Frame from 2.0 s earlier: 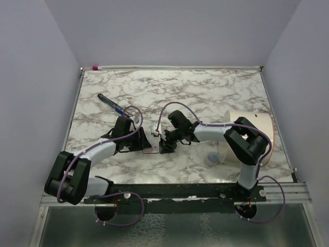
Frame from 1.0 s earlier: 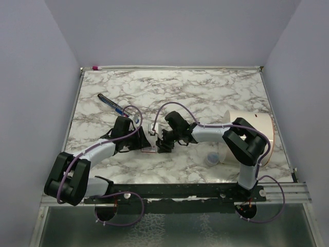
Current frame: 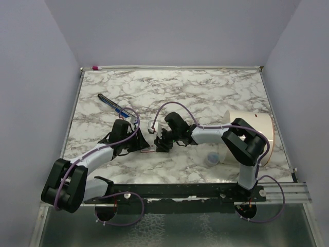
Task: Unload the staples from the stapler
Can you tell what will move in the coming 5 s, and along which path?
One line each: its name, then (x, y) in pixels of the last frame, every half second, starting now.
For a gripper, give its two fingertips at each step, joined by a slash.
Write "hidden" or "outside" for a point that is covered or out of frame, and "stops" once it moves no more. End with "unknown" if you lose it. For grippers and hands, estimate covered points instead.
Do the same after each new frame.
small white and red staple box: (149, 149) (150, 149) (153, 148) (156, 148) (156, 148) (156, 148) (156, 147) (155, 147) (154, 147) (153, 147) (151, 148)
robot's right gripper: (157, 150)/(158, 143) (157, 149)/(158, 143) (161, 151)/(166, 138) (169, 143)/(178, 140) (171, 147)/(174, 147) (168, 146)/(170, 146) (168, 144)/(170, 143) (164, 138)/(171, 134) (162, 148)/(164, 137) (161, 157)/(160, 143) (159, 157)/(159, 144)

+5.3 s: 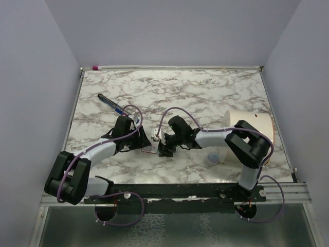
robot's left gripper: (144, 146)/(151, 144) (144, 146)/(151, 144) (142, 145)/(151, 143) (142, 147)/(149, 145) (143, 148)/(149, 146) (144, 147)/(149, 146) (143, 148)/(149, 147) (143, 150)/(149, 147) (144, 152)/(150, 150) (145, 153)/(150, 150) (147, 153)/(153, 151)
robot's right gripper: (159, 155)/(159, 146) (158, 154)/(157, 146) (162, 151)/(166, 138) (172, 146)/(176, 145) (169, 150)/(171, 150) (168, 150)/(169, 150) (167, 150)/(168, 150) (166, 150)/(168, 150) (166, 152)/(167, 152) (165, 153)/(167, 153) (163, 154)/(163, 154)

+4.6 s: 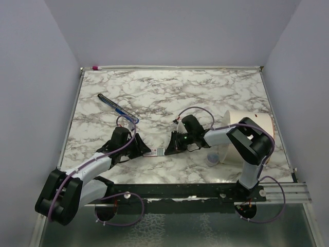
robot's left gripper: (145, 153)/(151, 150) (147, 153)/(153, 151) (147, 153)/(153, 151) (142, 154)/(150, 151) (145, 153)/(147, 152) (147, 152)/(148, 151) (147, 151)/(148, 151) (147, 152)/(148, 152) (145, 155)/(148, 154) (147, 156)/(149, 155) (138, 154)/(147, 150)
robot's right gripper: (165, 154)/(166, 154) (162, 153)/(163, 154) (160, 154)/(161, 154) (161, 151)/(164, 151) (160, 153)/(161, 153) (159, 153)/(159, 154) (157, 153)/(159, 154) (157, 153)/(159, 154) (159, 154)/(162, 154) (156, 155)/(159, 155) (164, 145)/(171, 144)

